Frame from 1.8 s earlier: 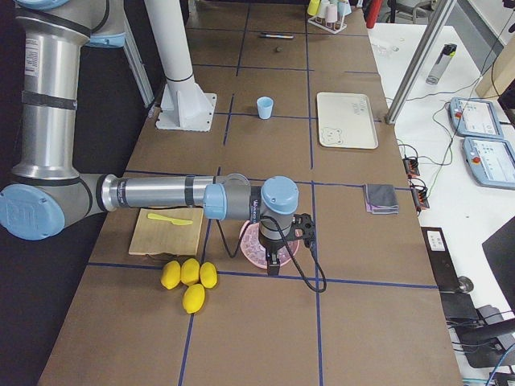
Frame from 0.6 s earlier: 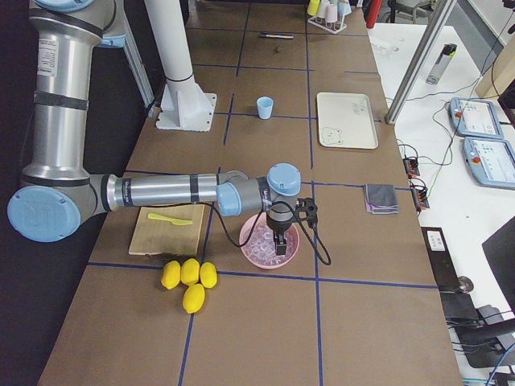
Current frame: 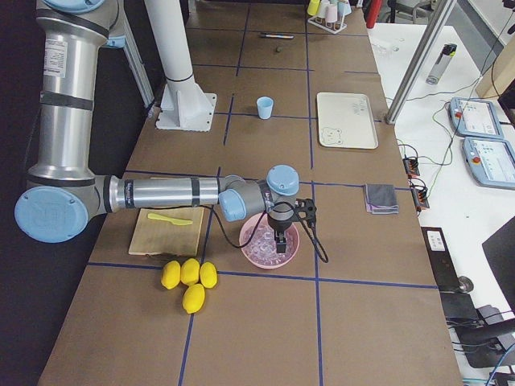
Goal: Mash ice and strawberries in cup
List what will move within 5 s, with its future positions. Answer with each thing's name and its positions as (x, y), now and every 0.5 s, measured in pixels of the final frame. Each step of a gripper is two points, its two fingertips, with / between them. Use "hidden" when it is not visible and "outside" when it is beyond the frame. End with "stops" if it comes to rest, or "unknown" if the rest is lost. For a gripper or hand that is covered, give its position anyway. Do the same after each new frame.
clear ice cube: (282, 253) (282, 253) (283, 250) (284, 244) (287, 236) (301, 201) (307, 167) (301, 141) (290, 125) (278, 109) (270, 99)
robot's right gripper: (278, 226)/(280, 250) (279, 229)/(281, 252) (279, 230)/(282, 251) (280, 236)/(281, 244) (285, 228)/(286, 236) (300, 199)/(302, 207) (304, 165)/(307, 172) (298, 132)/(300, 138) (287, 109)/(288, 114) (272, 98)/(272, 102) (270, 95)/(270, 99)

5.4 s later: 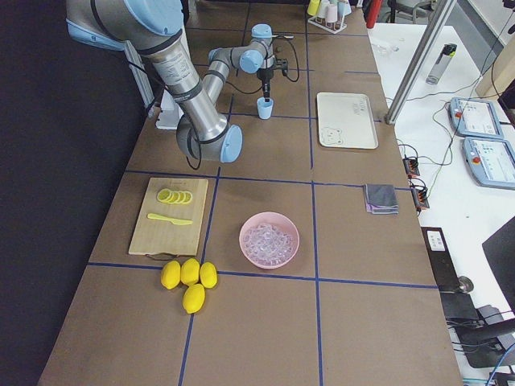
clear ice cube: (275, 244) (275, 244) (275, 244) (275, 244) (275, 244) (275, 244) (275, 244) (275, 244) (275, 244) (276, 242) (281, 226)
robot's right gripper: (268, 97)/(268, 101) (266, 95)/(266, 104) (270, 92)/(271, 104) (277, 109)/(280, 123) (279, 145)/(288, 161) (269, 181)/(280, 200) (264, 206)/(275, 226) (263, 217)/(274, 237) (262, 223)/(273, 242) (264, 227)/(271, 240) (267, 231)/(269, 236)

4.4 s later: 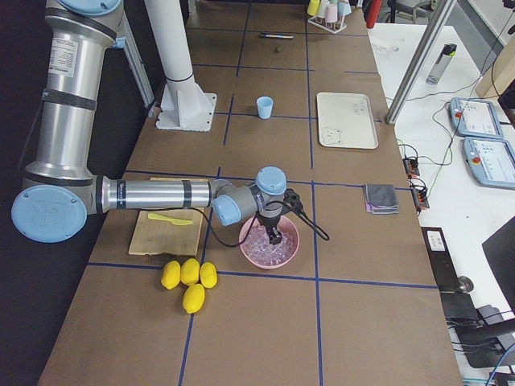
clear ice cube: (275, 244) (280, 228) (285, 211) (287, 180) (286, 134) (276, 111) (266, 97) hidden hidden hidden hidden
robot's right gripper: (263, 226)/(271, 241) (266, 231)/(269, 236) (274, 219)/(276, 224) (290, 172)/(292, 177) (289, 130)/(289, 135) (276, 104)/(275, 107) (266, 95)/(265, 97) (264, 97)/(263, 100) (265, 90)/(262, 101) (270, 91)/(268, 103) (280, 113)/(281, 127)

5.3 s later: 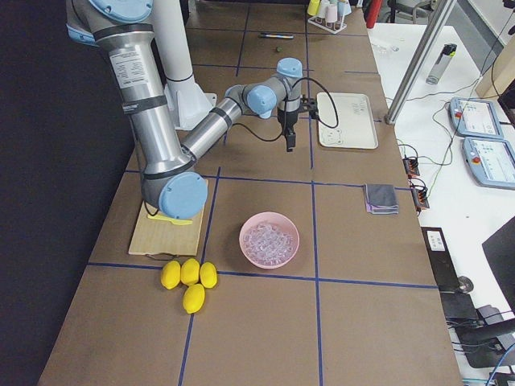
clear ice cube: (272, 253) (272, 253) (272, 253) (272, 253) (272, 253) (272, 253) (272, 252) (275, 246) (279, 236) (291, 185) (284, 148)
robot's right gripper: (284, 132)/(288, 147) (279, 176)/(288, 194) (269, 203)/(280, 223) (264, 225)/(277, 245) (259, 232)/(272, 252) (260, 236)/(271, 254) (259, 238)/(270, 255) (263, 244)/(267, 250) (271, 229)/(275, 235) (288, 184)/(290, 189) (285, 148)/(286, 153)

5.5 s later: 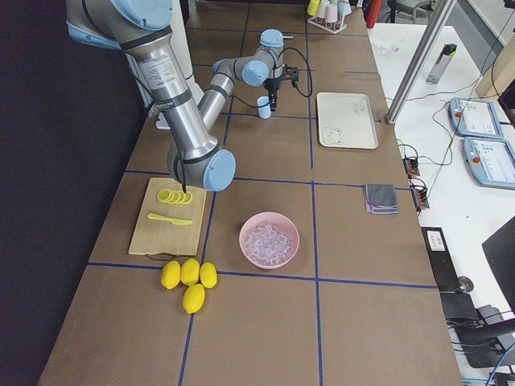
clear ice cube: (274, 111) (267, 100) hidden hidden hidden hidden hidden hidden hidden hidden hidden
robot's left gripper: outside/(281, 5) outside/(281, 5) outside/(281, 5) outside/(281, 5) outside/(282, 5) outside/(283, 5) outside/(284, 5) outside/(288, 3) outside/(289, 3) outside/(291, 2) outside/(293, 3)
robot's right gripper: (275, 112)/(275, 116) (267, 96)/(267, 99) (265, 96)/(265, 100) (263, 96)/(262, 103) (265, 91)/(264, 103) (277, 91)/(276, 104) (297, 103)/(297, 116) (310, 133)/(316, 149) (300, 189)/(311, 209) (278, 230)/(286, 256) (269, 236)/(275, 263)

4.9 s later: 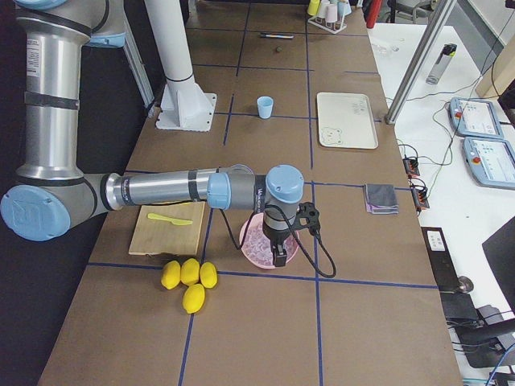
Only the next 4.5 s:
small strawberry: (278, 49) (278, 49) (278, 49) (278, 49) (278, 49) (277, 50) (280, 50) (283, 51) (285, 54) (281, 65)
robot's left gripper: outside/(292, 2) (297, 8)/(293, 15) (291, 29)/(289, 36) (284, 40)/(282, 47) (280, 45)/(278, 52) (278, 47)/(277, 54) (278, 51)/(277, 54) (280, 50)/(279, 53) (287, 53)/(286, 56) (281, 65)/(281, 68)

